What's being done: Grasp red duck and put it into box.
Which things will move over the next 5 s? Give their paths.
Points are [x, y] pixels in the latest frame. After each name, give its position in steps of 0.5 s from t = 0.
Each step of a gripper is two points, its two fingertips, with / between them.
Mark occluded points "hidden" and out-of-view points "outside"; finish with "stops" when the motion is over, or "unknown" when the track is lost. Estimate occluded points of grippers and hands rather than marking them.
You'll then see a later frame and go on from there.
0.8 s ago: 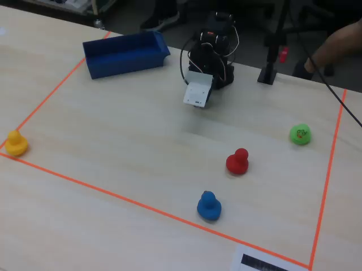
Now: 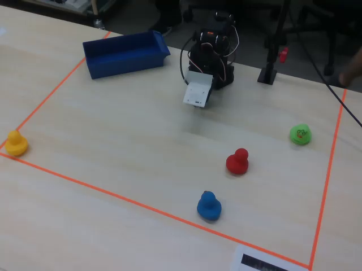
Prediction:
red rubber duck: [238, 162] [238, 162] [238, 162] [238, 162] [238, 162] [238, 162] [238, 162] [222, 153] [202, 142] [182, 130] [89, 55]
gripper: [196, 108]/[198, 108] [196, 108]/[198, 108] [196, 108]/[198, 108] [196, 108]/[198, 108] [198, 108]/[199, 108] [213, 120]/[220, 120] [236, 149]/[255, 147] [232, 166]/[251, 166] [225, 164]/[237, 165] [190, 146]/[195, 147] [83, 50]/[82, 53]

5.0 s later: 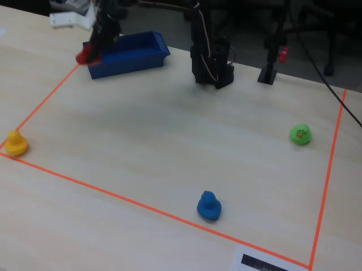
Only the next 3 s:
red rubber duck: [89, 55] [120, 31] [123, 49] [123, 60] stops
gripper: [83, 50]/[82, 53] [121, 36]/[119, 38] [121, 39]/[120, 45] [115, 38]/[112, 47] [140, 74]/[140, 74] [197, 102]/[197, 102] [196, 107]/[196, 107]

